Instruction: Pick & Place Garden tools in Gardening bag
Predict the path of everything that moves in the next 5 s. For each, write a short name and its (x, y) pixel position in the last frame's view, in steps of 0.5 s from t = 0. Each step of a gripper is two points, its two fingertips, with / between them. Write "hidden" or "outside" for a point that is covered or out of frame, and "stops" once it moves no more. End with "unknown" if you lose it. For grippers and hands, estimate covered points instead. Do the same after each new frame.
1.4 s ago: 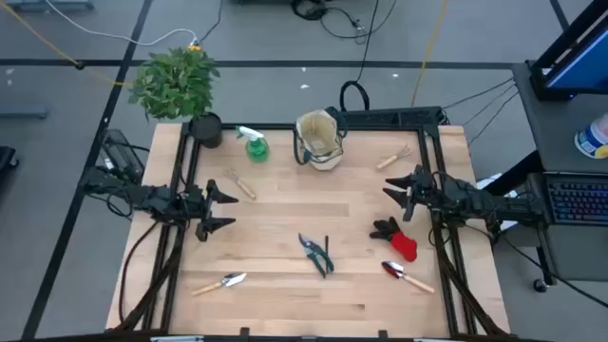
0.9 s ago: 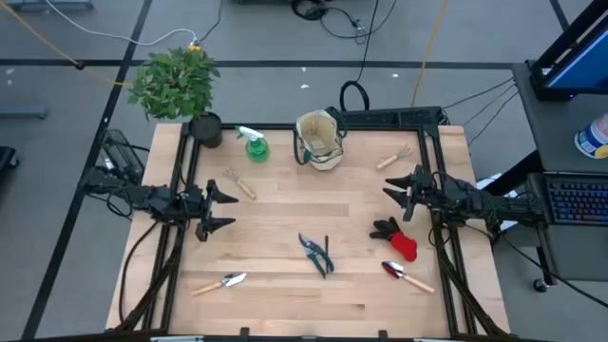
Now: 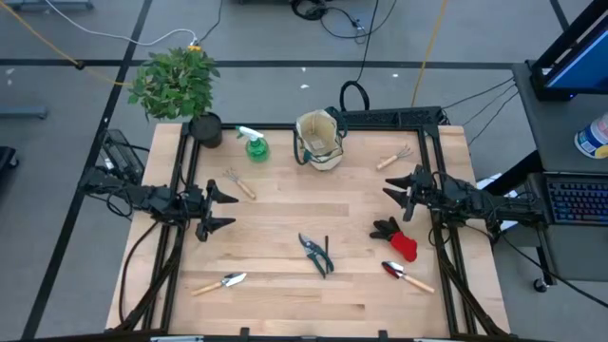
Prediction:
robot's left gripper: (239, 202)/(236, 221) (239, 202)/(236, 221) (239, 202)/(236, 221) (238, 194)/(238, 214) (235, 185)/(236, 205) stops
robot's right gripper: (383, 189)/(385, 182) (383, 189)/(385, 182) (383, 188)/(385, 181) (383, 188)/(385, 181) (383, 188)/(385, 181) (387, 176)/(390, 171) (396, 164)/(398, 158) (383, 179)/(385, 173) (397, 215)/(404, 204) (400, 240)/(410, 224) (393, 247)/(405, 233)

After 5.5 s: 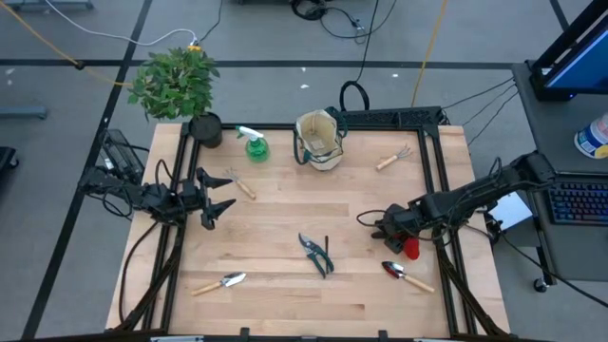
red and black glove: (397, 237) (388, 230) (349, 196) (337, 150) (322, 109) (317, 116) (317, 128) (319, 133) (320, 137) stops
robot's right gripper: (399, 246)/(412, 233) (395, 237)/(398, 233) (333, 203)/(333, 201) (331, 147)/(332, 145) (319, 98)/(321, 96) (309, 109)/(311, 108) (313, 125)/(316, 123) (313, 132)/(319, 129) (315, 141)/(323, 135) (318, 133)/(326, 126) (316, 139)/(324, 130)

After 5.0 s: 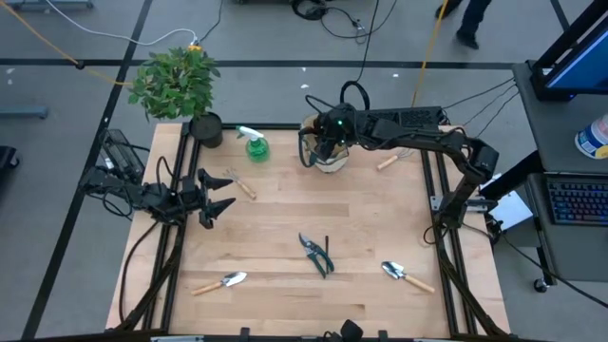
robot's left gripper: (233, 182)/(235, 200) (233, 182)/(235, 199) (233, 182)/(235, 199) (233, 181)/(235, 199) (231, 178)/(232, 196) (235, 176)/(239, 197) (255, 152)/(265, 173) (267, 122)/(274, 143) (270, 105)/(274, 125) (262, 115)/(266, 134) (258, 115)/(263, 136)
robot's right gripper: (316, 139)/(324, 130) (317, 138)/(323, 129) (319, 139)/(328, 129) (317, 142)/(330, 126) (330, 137)/(342, 119) (357, 145)/(368, 129) (371, 146)/(378, 132) (371, 154)/(377, 139) (369, 163)/(374, 151) stops

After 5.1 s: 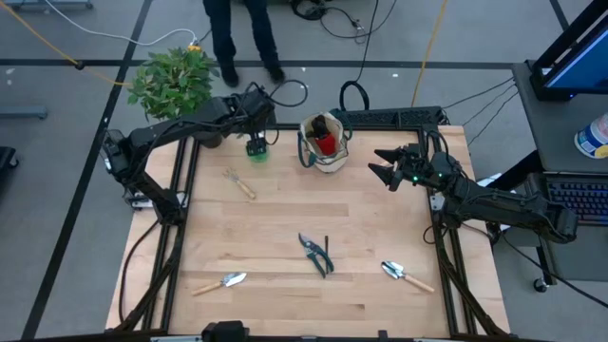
green spray bottle: (255, 144) (255, 144) (255, 144) (255, 144) (255, 144) (255, 144) (255, 143) (255, 142) (255, 142) (256, 145) (259, 159)
robot's left gripper: (258, 114)/(263, 137) (261, 118)/(265, 142) (253, 119)/(254, 143) (254, 118)/(254, 141) (254, 123)/(254, 146) (253, 126)/(253, 147) (250, 128)/(251, 141) (251, 130)/(251, 137) (251, 133)/(251, 138) (245, 142)/(246, 148) (249, 154)/(251, 159)

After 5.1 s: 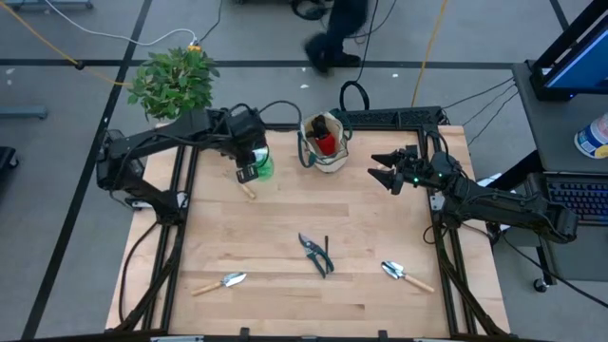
green spray bottle: (259, 161) (280, 150) (282, 223) (258, 275) (241, 302) stops
robot's left gripper: (253, 152)/(255, 157) (269, 139)/(271, 144) (288, 129)/(290, 135) (265, 154)/(267, 160) (262, 179)/(264, 185) (253, 204)/(253, 211) (230, 237)/(227, 245) (214, 255)/(211, 262) (207, 261)/(205, 268) (210, 266)/(207, 273) (221, 293)/(216, 302)

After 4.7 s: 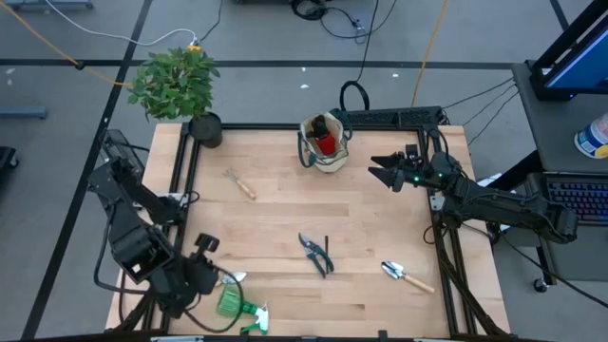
robot's left gripper: (215, 279)/(211, 286) (231, 293)/(221, 308) (255, 294)/(239, 318) (258, 303)/(243, 323) (260, 299)/(246, 319) (257, 291)/(246, 311) (254, 289)/(245, 306) (257, 291)/(252, 307) (262, 284)/(257, 301) (267, 278)/(260, 300) (257, 272)/(250, 298)

